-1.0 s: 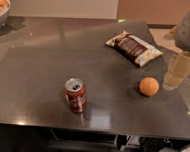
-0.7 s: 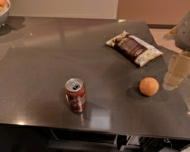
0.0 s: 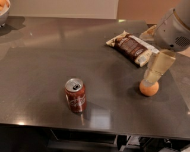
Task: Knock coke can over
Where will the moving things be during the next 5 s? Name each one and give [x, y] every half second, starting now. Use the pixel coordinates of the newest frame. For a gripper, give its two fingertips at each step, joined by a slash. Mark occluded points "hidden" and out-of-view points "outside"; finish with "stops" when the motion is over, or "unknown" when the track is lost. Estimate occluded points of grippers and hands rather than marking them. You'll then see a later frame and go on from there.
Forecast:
red coke can: [76, 96] [76, 96] [76, 96] [76, 96] [76, 96] [76, 94] [77, 92] [79, 88] [86, 78] [92, 73] [96, 71]
robot gripper: [146, 85]/[141, 37] [130, 90]/[122, 43] [114, 95]/[103, 50] [101, 104]/[88, 58] [89, 111]/[75, 64] [84, 107]/[72, 71] [78, 102]/[70, 77] [76, 96]/[71, 78] [84, 86]/[79, 69] [91, 81]/[86, 65] [94, 80]/[89, 65]

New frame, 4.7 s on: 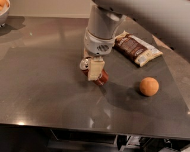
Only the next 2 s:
red coke can: [94, 71] [97, 71] [97, 73] [95, 75] [94, 77]
robot gripper: [93, 80]/[88, 64] [95, 80]/[90, 65] [98, 83]/[91, 64] [101, 88]/[92, 63] [104, 93]/[93, 61]

